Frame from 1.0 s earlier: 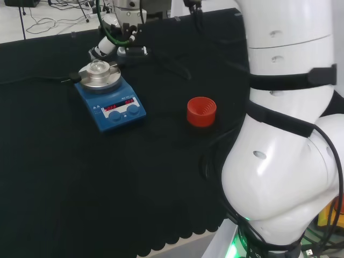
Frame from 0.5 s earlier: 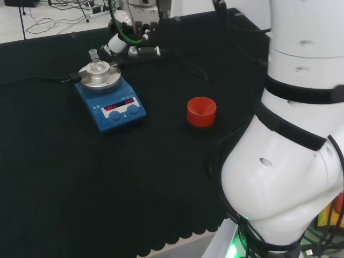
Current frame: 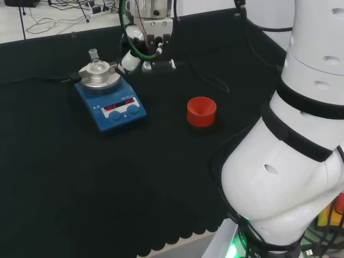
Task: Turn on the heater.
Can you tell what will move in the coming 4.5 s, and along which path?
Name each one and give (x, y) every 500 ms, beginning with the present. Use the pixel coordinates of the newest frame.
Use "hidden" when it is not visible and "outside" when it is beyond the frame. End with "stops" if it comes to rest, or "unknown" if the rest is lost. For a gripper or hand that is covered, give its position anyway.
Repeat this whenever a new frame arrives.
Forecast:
robot's hand: (120, 60) (122, 82) (132, 98) (134, 100) (130, 107) (128, 110) (129, 113) (128, 114) (130, 115) (134, 115)

